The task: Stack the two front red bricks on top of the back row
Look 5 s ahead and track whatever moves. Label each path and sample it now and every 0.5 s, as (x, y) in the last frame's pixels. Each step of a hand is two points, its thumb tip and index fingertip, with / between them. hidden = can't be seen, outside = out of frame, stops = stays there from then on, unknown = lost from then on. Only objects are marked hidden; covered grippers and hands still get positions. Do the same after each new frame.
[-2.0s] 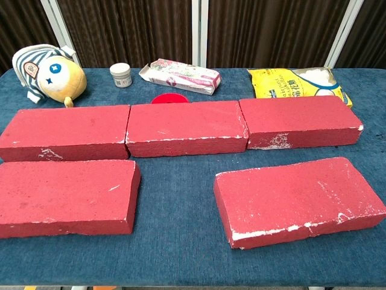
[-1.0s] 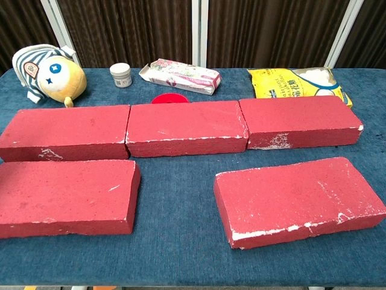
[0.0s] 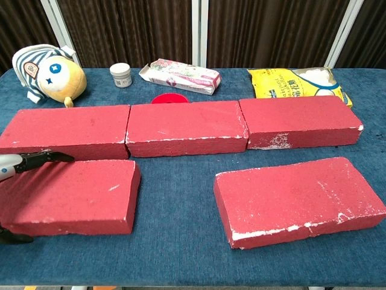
red foam brick: (59, 197) (59, 197) (61, 197) (62, 181) (68, 135) (89, 117) (95, 114) (96, 117) (102, 113) (105, 115) (105, 116)
left robot hand: (33, 240)/(74, 159) (37, 237)/(77, 159) (43, 233)/(80, 155) (42, 218)/(78, 135) (55, 167)/(83, 92) (84, 142)/(106, 82) (90, 137)/(109, 80) (92, 140)/(110, 84) (97, 135)/(114, 80) (100, 137)/(118, 82) (100, 139)/(118, 84)

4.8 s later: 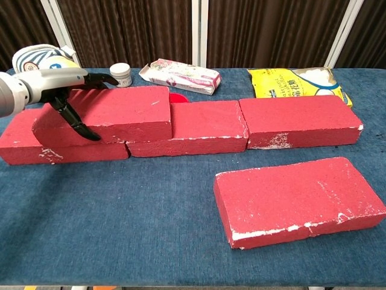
left robot hand: (100, 138)/(118, 83) (101, 140)/(119, 84) (99, 143)/(120, 86) (101, 138)/(121, 82) (100, 137)/(122, 81) (92, 137)/(116, 80) (91, 136)/(114, 79) (88, 124)/(113, 62) outside outside outside

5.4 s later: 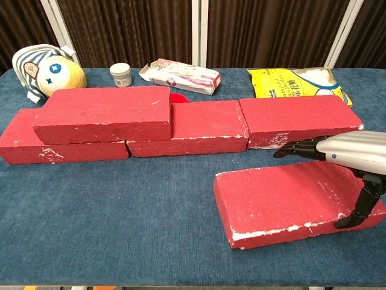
red foam brick with chipped white edge: (296, 201) (296, 201) (296, 201) (294, 200) (293, 199) (294, 200) (302, 183) (309, 127) (292, 99) (264, 101) (251, 106)
right robot hand: (335, 225)/(274, 156) (326, 231)/(266, 163) (324, 232)/(265, 164) (325, 231)/(266, 162) (326, 229)/(267, 160) (323, 227)/(266, 161) (327, 210)/(271, 142) (331, 153)/(284, 87) (311, 120)/(272, 63) (280, 120)/(246, 71) (264, 123)/(233, 77)

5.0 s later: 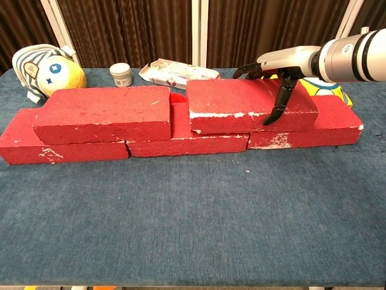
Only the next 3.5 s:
red foam brick with chipped white edge: (251, 106) (244, 107) (237, 108) (233, 109) stops
right robot hand: (264, 123)/(233, 77) (258, 124)/(227, 78) (251, 125)/(221, 79) (246, 126)/(216, 81) (245, 127)/(215, 82) (247, 126)/(217, 77) (267, 105)/(239, 46) (335, 80)/(297, 8)

